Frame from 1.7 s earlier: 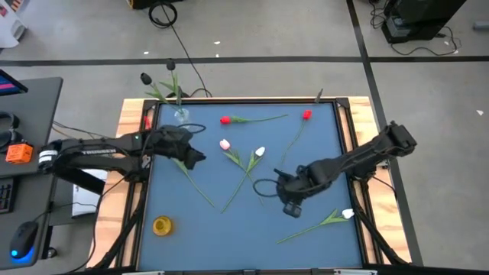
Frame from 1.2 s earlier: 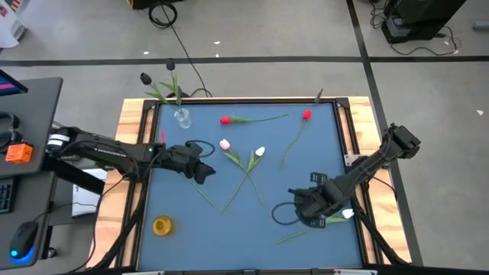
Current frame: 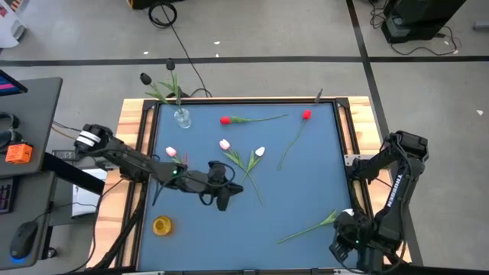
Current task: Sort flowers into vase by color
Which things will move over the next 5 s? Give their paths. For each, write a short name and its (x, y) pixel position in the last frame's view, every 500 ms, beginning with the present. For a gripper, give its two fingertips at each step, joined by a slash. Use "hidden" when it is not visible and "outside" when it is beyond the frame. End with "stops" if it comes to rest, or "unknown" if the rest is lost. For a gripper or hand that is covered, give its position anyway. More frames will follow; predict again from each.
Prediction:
red tulip: (296, 137) (296, 137) (296, 137) (296, 137) (296, 137) (296, 137) (296, 137) (296, 137) (295, 140) (294, 144) (291, 147)
robot's left gripper: (243, 188)/(243, 190) (248, 184)/(248, 186) (248, 181)/(249, 183) (249, 176)/(250, 178) (248, 162)/(250, 167) (234, 167)/(238, 171) (228, 168)/(232, 172) (226, 169)/(230, 174) (226, 172)/(229, 176) (218, 175)/(222, 178) (224, 173)/(227, 177)
robot's right gripper: (337, 241)/(340, 238) (344, 259)/(346, 256) (313, 210)/(314, 207) (294, 166)/(298, 164) (291, 138)/(300, 139) (293, 137)/(301, 139) (295, 134)/(302, 134) (298, 133)/(301, 133) (295, 134)/(297, 133) (289, 137)/(290, 137) (286, 140)/(289, 140)

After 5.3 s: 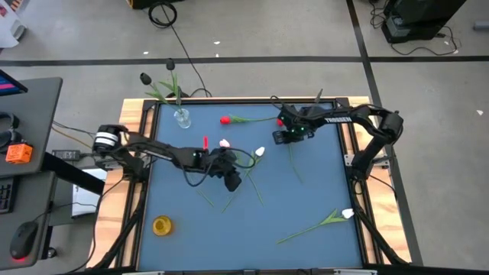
white tulip: (246, 174) (246, 174) (249, 175) (250, 175) (252, 176) (252, 172) (245, 149) (239, 125) (238, 125) (236, 126) (234, 132)
robot's left gripper: (236, 169)/(239, 174) (242, 174)/(245, 179) (246, 176)/(247, 178) (245, 177)/(245, 177) (246, 180)/(246, 180) (250, 176)/(250, 176) (244, 160)/(244, 160) (235, 131)/(235, 131) (234, 123)/(234, 123) (235, 130)/(235, 130) (234, 137)/(234, 137)
robot's right gripper: (283, 143)/(289, 142) (281, 136)/(288, 135) (280, 134)/(287, 133) (278, 133)/(285, 132) (277, 135)/(283, 133) (276, 140)/(282, 137) (275, 141)/(281, 138) (275, 140)/(281, 137) stops

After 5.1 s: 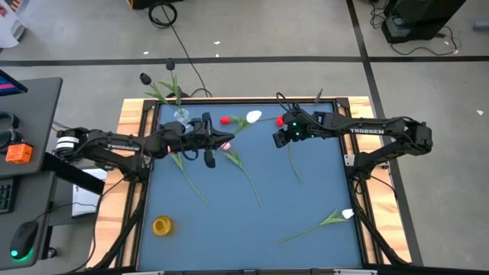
white tulip: (234, 133) (210, 102) (172, 88) (169, 82) (171, 82) (173, 82) (175, 83) (177, 83) (179, 88) (185, 96) (185, 96)
robot's left gripper: (234, 136)/(234, 136) (217, 104)/(218, 104) (177, 92)/(177, 92) (170, 82)/(170, 83) (173, 82)/(173, 83) (175, 83)/(175, 84) (181, 84)/(182, 84) (181, 84)/(181, 84) (176, 83)/(182, 85) (183, 91)/(189, 96) (190, 103)/(195, 108)
robot's right gripper: (275, 137)/(282, 134) (274, 138)/(280, 135) (272, 140)/(278, 136) (270, 135)/(276, 132) (265, 134)/(270, 130) (264, 134)/(269, 130) (263, 135)/(268, 131) (262, 138)/(267, 134) (262, 141)/(267, 136) (263, 146)/(268, 141) (285, 171)/(291, 168)

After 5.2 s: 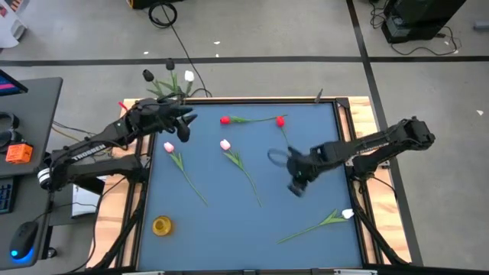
white tulip: (320, 225) (320, 225) (320, 225) (304, 218) (287, 211) (270, 205) (268, 202) (265, 200) (262, 197) (248, 203) (234, 173)
robot's left gripper: (193, 109)/(197, 115) (195, 115)/(198, 120) (205, 129)/(206, 134) (217, 139)/(219, 145) (219, 147)/(220, 153) (232, 175)/(232, 181) (255, 185)/(254, 191) (257, 183)/(256, 188) (253, 189)/(253, 189) (240, 195)/(240, 195) (233, 179)/(233, 179)
robot's right gripper: (294, 186)/(298, 181) (322, 217)/(320, 208) (328, 226)/(326, 217) (326, 228)/(325, 221) (315, 228)/(315, 227) (268, 205)/(269, 205) (265, 198)/(266, 198) (265, 199)/(265, 199) (261, 194)/(262, 194) (263, 177)/(265, 175) (272, 154)/(274, 152)

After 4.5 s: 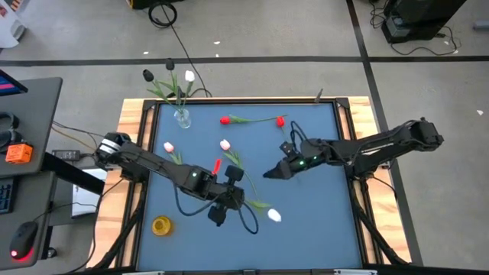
white tulip: (248, 203) (234, 173) (217, 136) (189, 102) (174, 86) (172, 86) (169, 85) (171, 89) (173, 95) (179, 96) (180, 97)
robot's left gripper: (240, 195)/(240, 195) (233, 179)/(233, 179) (219, 144)/(219, 144) (193, 106)/(193, 106) (177, 88)/(177, 88) (172, 87)/(172, 87) (169, 84)/(169, 84) (172, 90)/(173, 91) (180, 102)/(185, 104) (182, 113)/(188, 116) (167, 116)/(174, 118)
robot's right gripper: (263, 177)/(265, 175) (272, 154)/(274, 152) (263, 138)/(266, 138) (257, 145)/(261, 147) (258, 149)/(262, 151) (258, 143)/(263, 145) (258, 139)/(262, 141) (258, 139)/(262, 141) (258, 142)/(262, 144) (265, 179)/(270, 179) (275, 189)/(280, 187)

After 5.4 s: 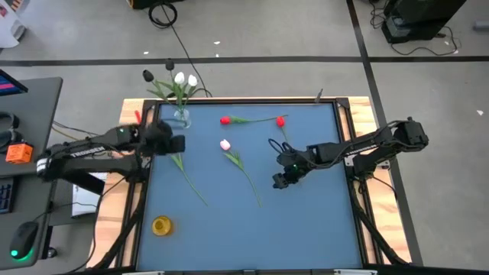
pink tulip: (184, 172) (184, 172) (187, 167) (191, 159) (186, 161) (164, 189) (145, 216) (143, 224) (149, 223) (161, 217) (170, 212)
robot's left gripper: (175, 149)/(180, 148) (178, 165)/(183, 163) (178, 164)/(181, 163) (187, 158)/(188, 158) (195, 149)/(196, 150) (165, 205)/(164, 205) (145, 218)/(145, 218) (147, 222)/(146, 223) (152, 222)/(152, 222) (162, 207)/(161, 212) (164, 211)/(162, 223)
robot's right gripper: (273, 188)/(278, 186) (275, 191)/(279, 188) (278, 194)/(282, 191) (278, 197)/(282, 193) (271, 204)/(276, 202) (265, 192)/(267, 193) (269, 192)/(271, 194) (270, 190)/(272, 193) (269, 191)/(271, 194) (268, 196)/(271, 199) (271, 198)/(274, 200)

